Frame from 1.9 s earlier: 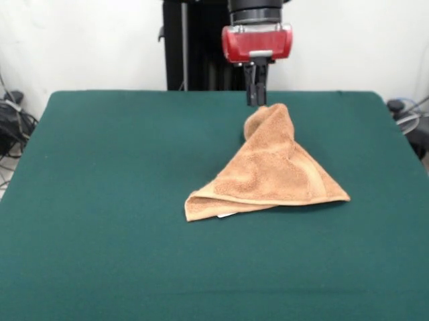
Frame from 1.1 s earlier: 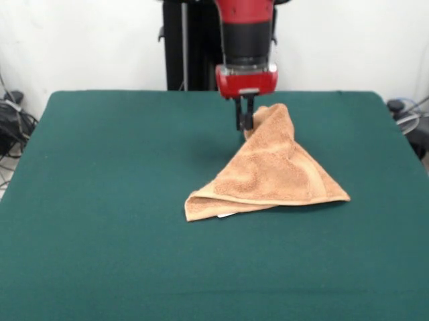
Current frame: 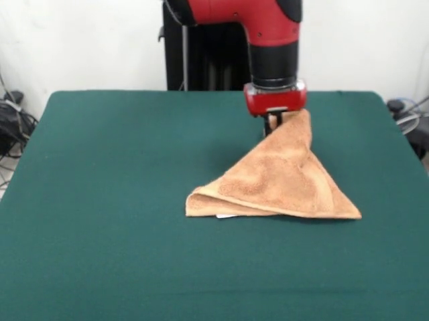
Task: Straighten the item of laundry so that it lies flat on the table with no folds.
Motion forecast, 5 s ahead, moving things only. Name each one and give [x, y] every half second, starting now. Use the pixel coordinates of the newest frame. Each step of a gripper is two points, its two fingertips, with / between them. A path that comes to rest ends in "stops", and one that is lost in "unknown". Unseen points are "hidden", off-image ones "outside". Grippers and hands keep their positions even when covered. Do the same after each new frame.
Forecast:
orange towel: [282, 173] [295, 183] [295, 184] [298, 184] [303, 184] [303, 185] [303, 185] [307, 184] [304, 185] [293, 186] [289, 187]
gripper: [282, 144]/[282, 144] [311, 140]/[311, 140] [315, 138]/[315, 138] [319, 142]/[299, 145] [339, 131]/[313, 134] [322, 102]/[295, 104] [325, 97]/[296, 99] [371, 154]/[343, 150] [362, 165]/[339, 155] [322, 169]/[303, 157] [309, 163]/[309, 163]

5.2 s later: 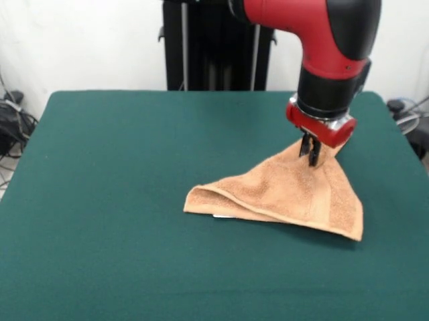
orange towel: [289, 187] [283, 172] [270, 121] [215, 97] [199, 86] [179, 64] [146, 36] [109, 53] [95, 118] [103, 134] [116, 134]
gripper: [309, 163]/[309, 163] [307, 135]/[307, 135] [289, 57]/[289, 57] [229, 37]/[229, 37] [207, 27]/[207, 27] outside outside [122, 2]/[122, 2] [118, 82]/[118, 82] [146, 103]/[146, 103] [165, 109]/[165, 109]

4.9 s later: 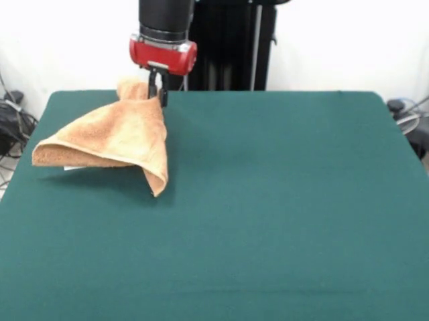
orange towel: [115, 134] [121, 135] [127, 135] [128, 135] [132, 136] [143, 138] [144, 138] [145, 138] [149, 138] [151, 138] [158, 139]
gripper: [163, 107]/[163, 107] [172, 112]/[172, 112] [180, 113]/[180, 113] [179, 113]/[179, 113] [179, 110]/[179, 110] [181, 107]/[181, 107] [178, 104]/[178, 104] [182, 102]/[182, 102] [184, 101]/[184, 101] [187, 102]/[187, 102] [193, 103]/[193, 103]

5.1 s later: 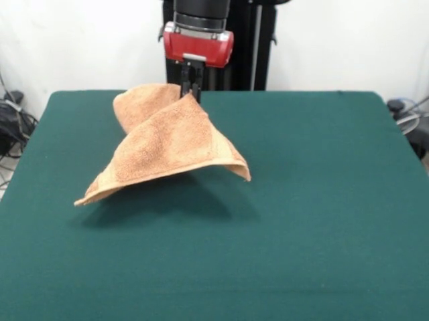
orange towel: [160, 140] [196, 148] [257, 159] [282, 168] [281, 171] stops
gripper: [194, 103]/[194, 103] [222, 106]/[222, 106] [309, 125]/[309, 125] [321, 144]/[321, 144] [317, 149]/[307, 147] [317, 151]/[294, 147] [306, 146]/[283, 142] [303, 77]/[280, 73] [310, 44]/[284, 42] [266, 115]/[241, 112] [252, 148]/[230, 147]

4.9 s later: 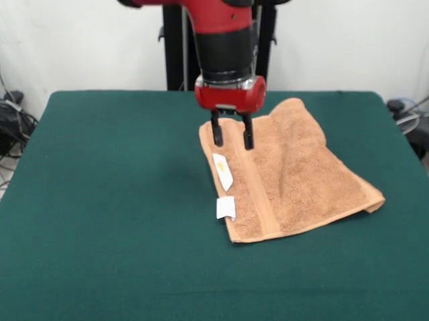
orange towel: [282, 171] [282, 171] [284, 173] [284, 172] [283, 172] [280, 176] [278, 179] [274, 183] [273, 183] [266, 187] [240, 206]
gripper: [251, 148]/[228, 146] [280, 161]/[258, 161] [289, 170]/[267, 172] [287, 169]/[264, 170] [275, 172]/[252, 172] [266, 182]/[243, 182] [263, 185]/[241, 184] [240, 192]/[240, 192] [239, 192]/[239, 192] [228, 200]/[228, 200] [199, 225]/[199, 225]

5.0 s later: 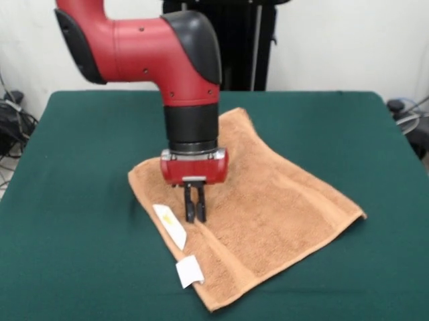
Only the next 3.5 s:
orange towel: [240, 206] [230, 218] [225, 228] [220, 239] [215, 246] stops
gripper: [202, 222]/[202, 222] [192, 235]/[192, 235] [190, 247]/[190, 247] [185, 262]/[185, 262] [202, 270]/[174, 274] [202, 272]/[174, 276] [194, 234]/[164, 238] [172, 147]/[138, 149]

